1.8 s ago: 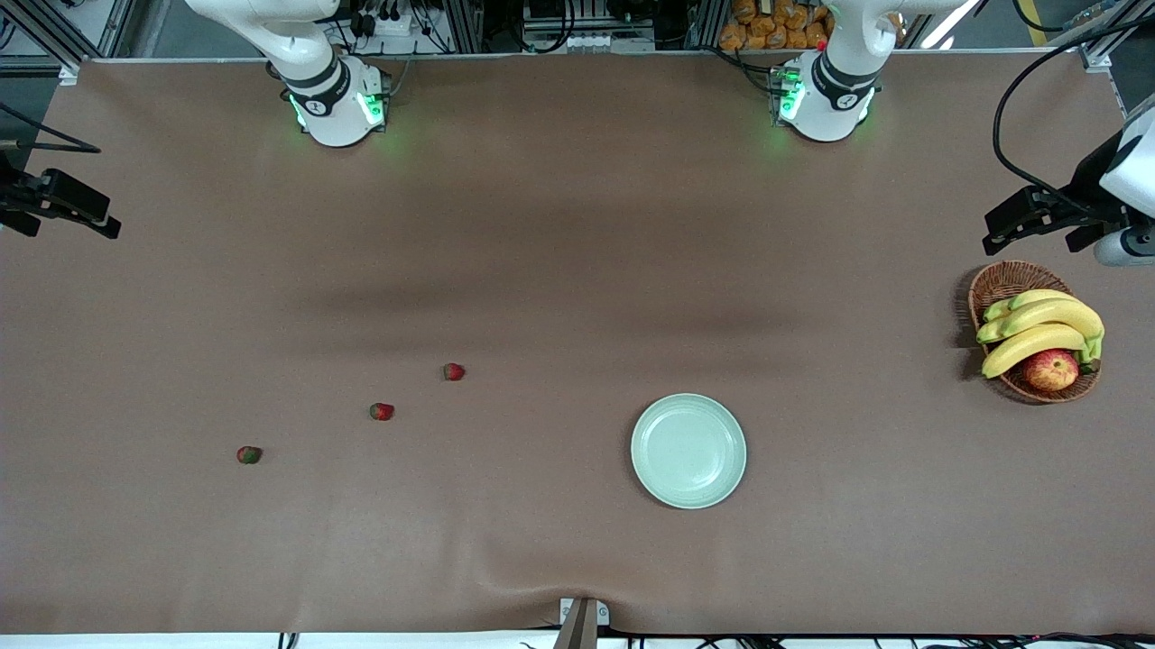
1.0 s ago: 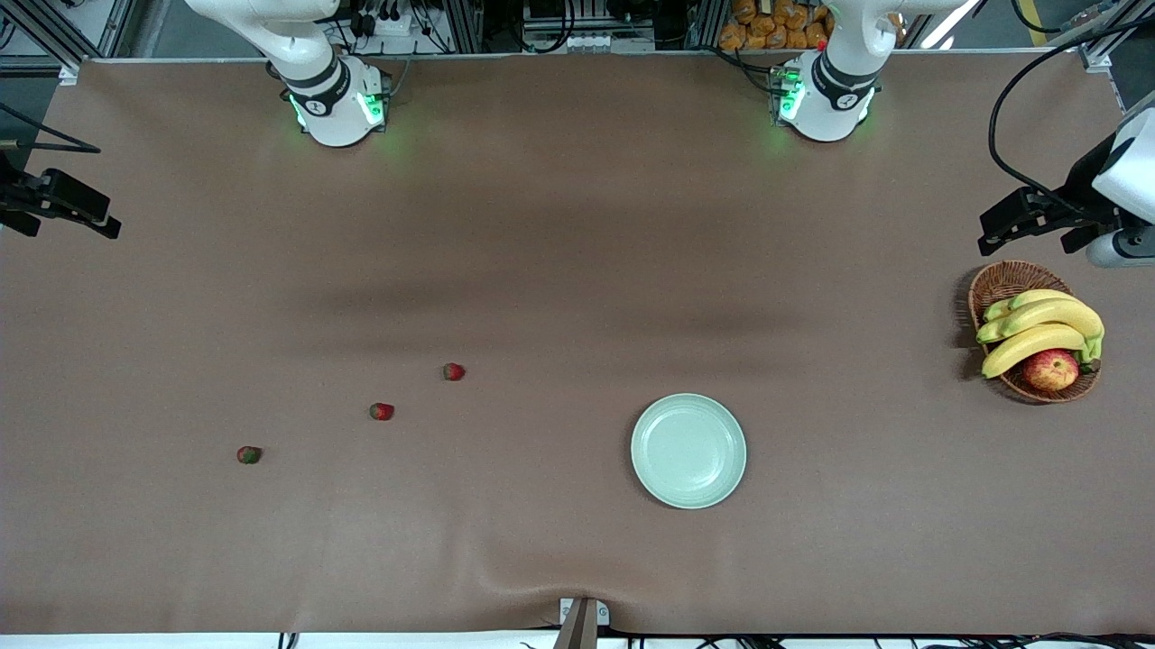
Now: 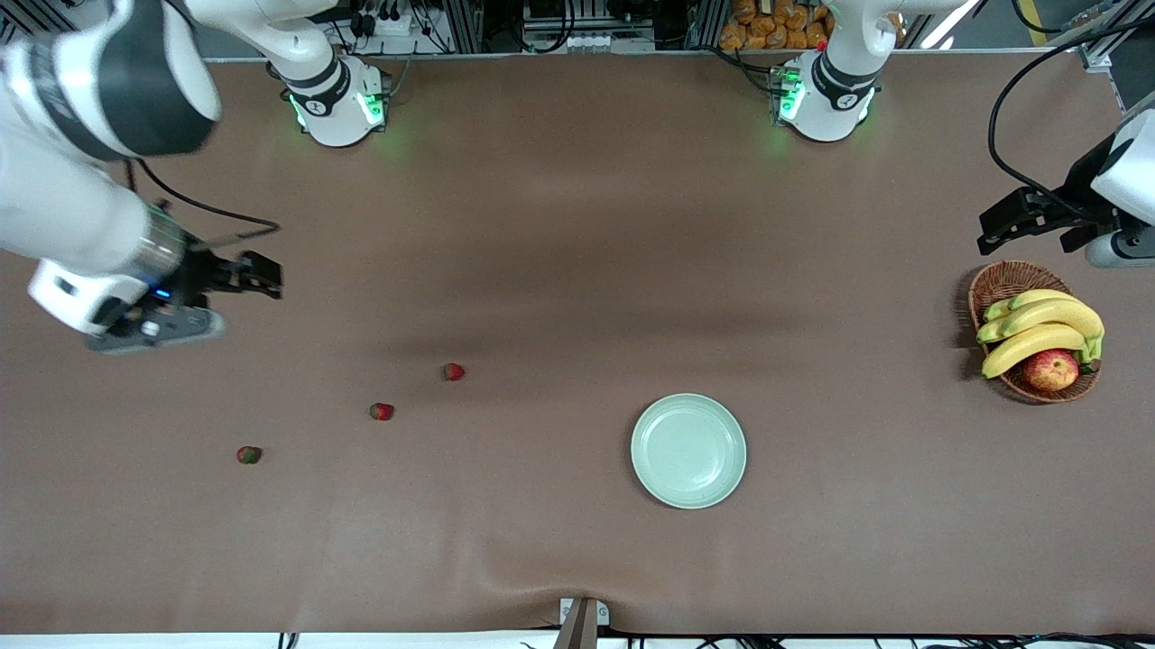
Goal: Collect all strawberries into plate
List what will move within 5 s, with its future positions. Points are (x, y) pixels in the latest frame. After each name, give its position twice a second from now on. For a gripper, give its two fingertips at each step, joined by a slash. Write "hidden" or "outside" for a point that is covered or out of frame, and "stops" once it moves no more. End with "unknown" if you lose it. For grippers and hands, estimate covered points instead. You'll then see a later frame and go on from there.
robot's right gripper: (212, 306)/(278, 294) (339, 364)/(395, 346) (368, 363)/(419, 343) (402, 370)/(453, 363) (419, 374)/(467, 373) (431, 366)/(477, 364) (426, 370)/(473, 369) (426, 373)/(472, 372) (436, 373)/(463, 372) (441, 373)/(459, 373) (473, 362)/(491, 362)

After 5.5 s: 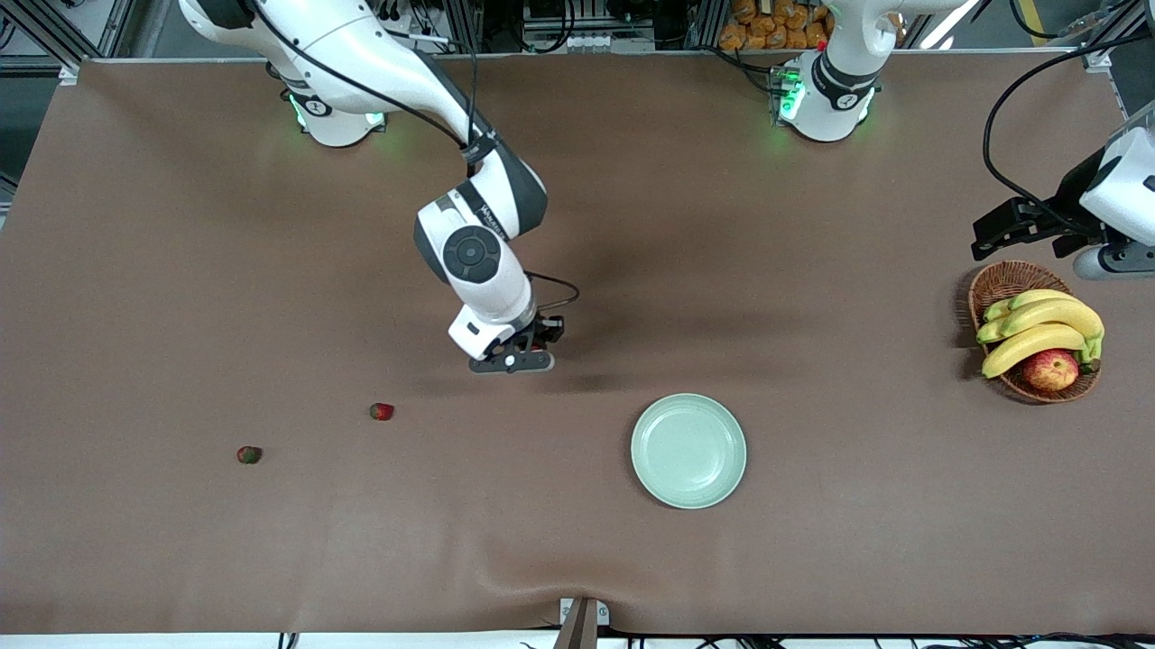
robot's left gripper: (974, 259)/(1049, 256) (975, 259)/(1049, 256) (973, 261)/(1047, 258) (966, 265)/(1039, 262) (954, 267)/(1026, 265) (864, 299)/(929, 299) (767, 329)/(827, 327) (694, 327)/(749, 324) (655, 321)/(705, 318) (640, 318)/(685, 316) (650, 321)/(691, 318)
robot's right gripper: (525, 346)/(543, 344) (586, 317)/(605, 314) (650, 299)/(666, 295) (654, 306)/(675, 301) (627, 313)/(674, 305) (552, 337)/(604, 332) (434, 392)/(488, 388) (343, 436)/(397, 423) (332, 449)/(383, 431) (334, 449)/(381, 424) (356, 432)/(399, 408)

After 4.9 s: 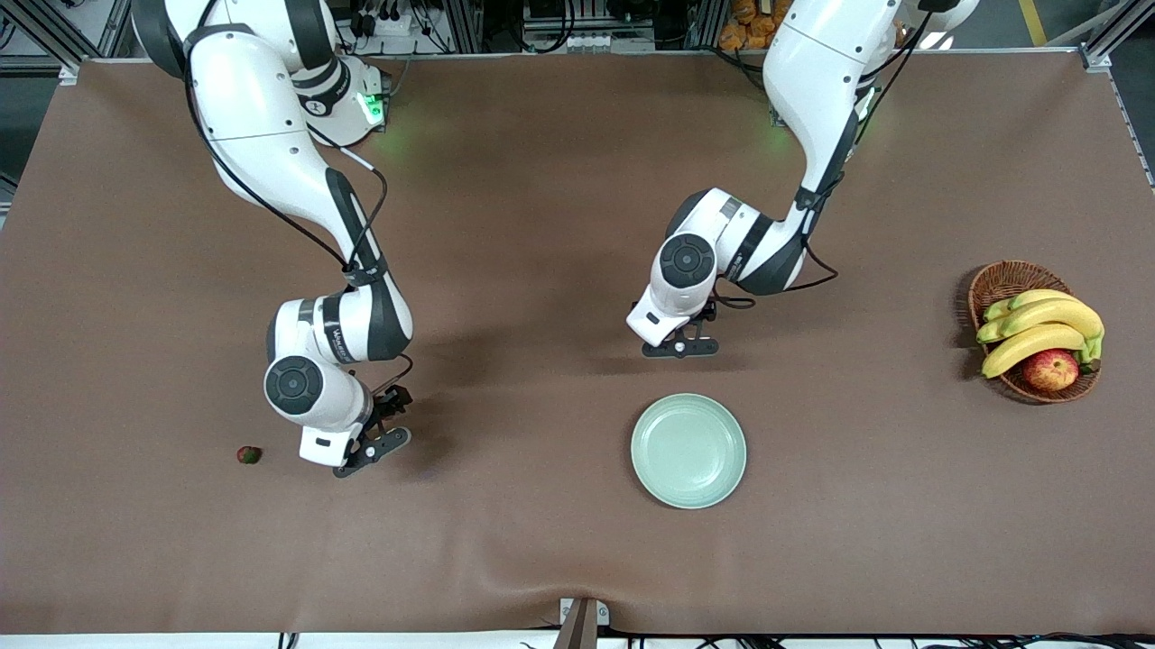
small red strawberry: hidden hidden hidden hidden hidden hidden hidden (697, 449) (688, 448) (677, 446) (666, 442)
robot's left gripper: (650, 322)/(693, 319) (656, 315)/(690, 312) (656, 313)/(687, 311) (659, 312)/(685, 310) (662, 311)/(678, 309) (665, 330)/(682, 328) (714, 405)/(732, 403) (699, 440)/(721, 438) (688, 444)/(737, 439) (702, 446)/(752, 439) (715, 436)/(766, 428)
robot's right gripper: (355, 434)/(398, 409) (357, 428)/(400, 403) (362, 425)/(404, 402) (361, 424)/(403, 401) (376, 418)/(393, 409) (380, 424)/(397, 415) (390, 426)/(407, 416) (453, 382)/(470, 372) (524, 334)/(542, 327) (571, 321)/(587, 312) (586, 318)/(602, 309)

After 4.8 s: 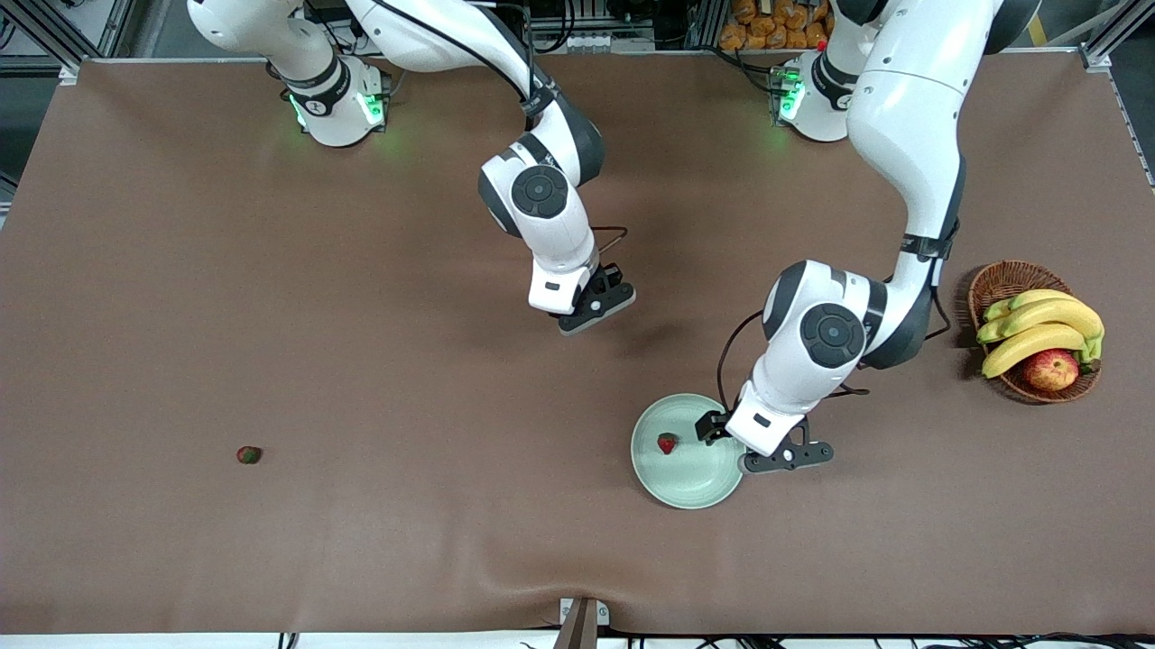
robot's left gripper: (709, 440)/(760, 433) (720, 428)/(771, 419) (730, 411)/(782, 402) (741, 404)/(793, 394) (704, 381)/(757, 375) (635, 361)/(685, 357) (594, 358)/(641, 356) (603, 342)/(648, 338) (601, 336)/(643, 333) (605, 338)/(635, 335) (602, 334)/(628, 333)
robot's right gripper: (584, 317)/(600, 309) (603, 316)/(619, 308) (602, 323)/(620, 314) (587, 330)/(629, 309) (515, 357)/(563, 336) (444, 388)/(495, 373) (405, 406)/(456, 391) (408, 404)/(459, 389) (407, 404)/(458, 389) (391, 411)/(441, 395) (392, 410)/(442, 394)

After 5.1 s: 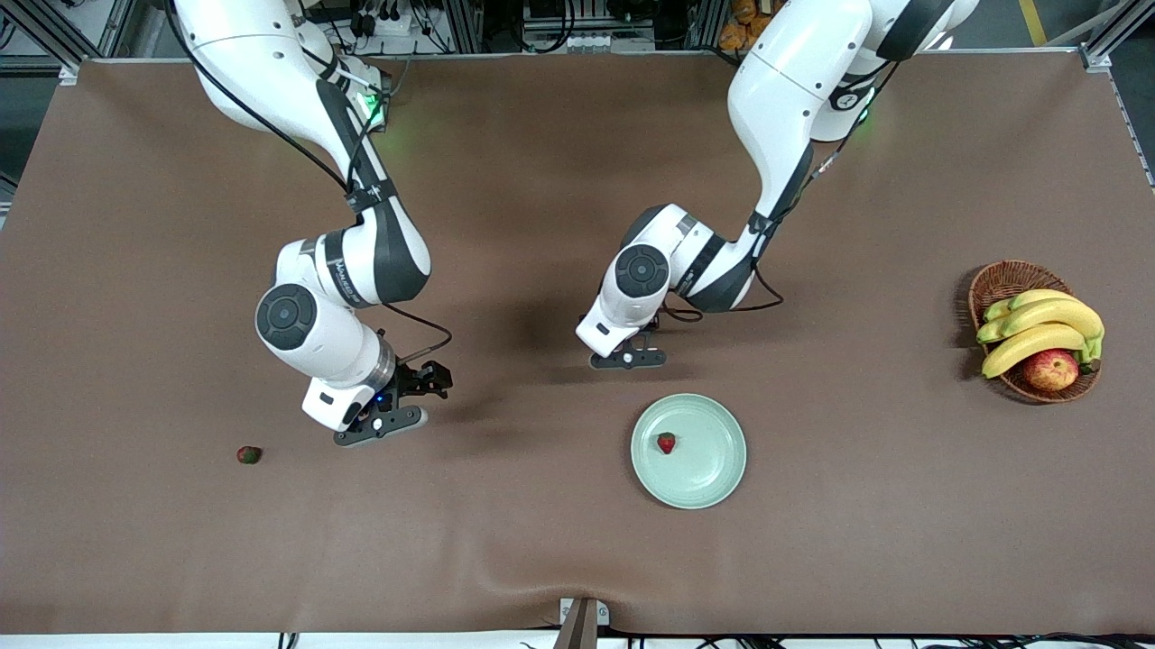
robot's left gripper: (602, 334)/(627, 333) (606, 341)/(624, 340) (635, 389)/(654, 388) (677, 437)/(697, 437) (681, 445)/(726, 448) (682, 442)/(734, 444) (686, 436)/(738, 437) (690, 430)/(742, 428) (692, 420)/(745, 417) (699, 417)/(751, 413) (703, 416)/(755, 412)
robot's right gripper: (392, 410)/(442, 394) (392, 411)/(442, 394) (380, 415)/(430, 398) (380, 415)/(430, 398) (378, 416)/(428, 399) (370, 419)/(420, 403) (277, 438)/(330, 421) (221, 454)/(272, 430) (220, 466)/(265, 433) stops

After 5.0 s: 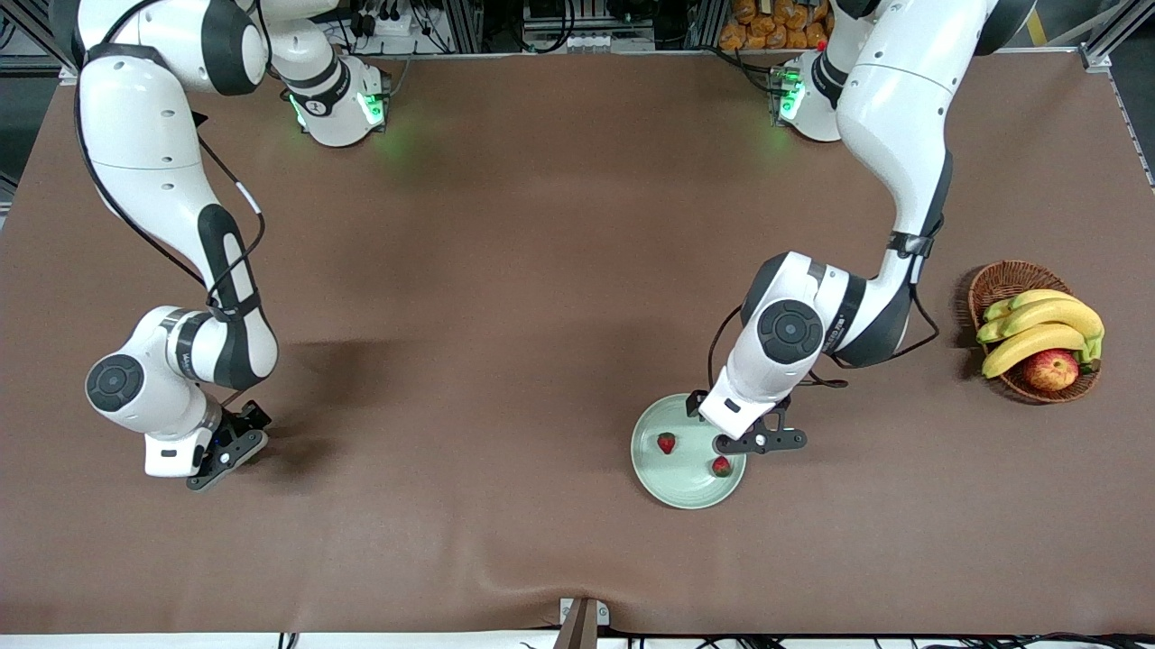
dark red strawberry with green leaves: hidden hidden (334, 471) (415, 448) (498, 418) (558, 395) (584, 389) stops
robot's left gripper: (703, 416)/(755, 412) (703, 416)/(755, 412) (703, 416)/(755, 413) (704, 417)/(756, 413) (696, 413)/(747, 410) (695, 409)/(747, 406) (691, 403)/(742, 398) (677, 394)/(728, 390) (658, 397)/(709, 396) (611, 393)/(662, 397) (578, 383)/(626, 397)
robot's right gripper: (226, 461)/(261, 435) (237, 462)/(251, 451) (309, 479)/(321, 466) (410, 457)/(419, 443) (494, 425)/(500, 409) (571, 395)/(575, 380) (585, 393)/(589, 378) (553, 426)/(569, 384) (458, 454)/(485, 406) (300, 439)/(339, 390) (161, 368)/(217, 329)

